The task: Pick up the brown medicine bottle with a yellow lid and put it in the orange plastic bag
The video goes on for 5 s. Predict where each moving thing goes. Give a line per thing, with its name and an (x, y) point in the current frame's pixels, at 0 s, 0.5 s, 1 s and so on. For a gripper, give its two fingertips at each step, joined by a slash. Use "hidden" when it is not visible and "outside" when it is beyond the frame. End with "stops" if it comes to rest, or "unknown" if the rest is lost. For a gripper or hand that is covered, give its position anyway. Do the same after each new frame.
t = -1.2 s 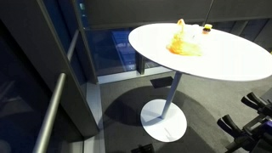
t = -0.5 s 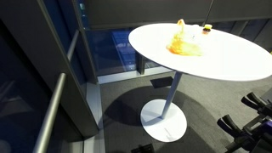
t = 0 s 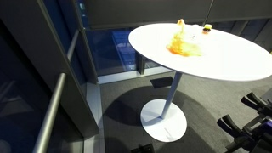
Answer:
gripper: outside outside outside outside outside/(209, 3) (225, 1)/(209, 4) (225, 8)/(207, 10) (218, 19)/(202, 20) (216, 23)/(200, 25) (214, 27)/(200, 28) (209, 26)/(202, 26)

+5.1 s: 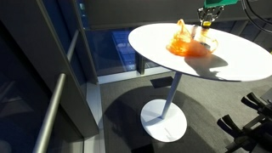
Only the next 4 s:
brown medicine bottle with yellow lid: (204, 31) (204, 22) (208, 15) (209, 14) (203, 22) (198, 30) (194, 39) (193, 42) (193, 43)
gripper: (208, 25)/(202, 25) (208, 16)/(201, 16) (214, 7)/(206, 8) (216, 3)/(207, 4) (209, 12)/(200, 13) (201, 24)/(194, 25) (196, 32)/(189, 33) (206, 23)/(190, 25) (229, 14)/(210, 16)

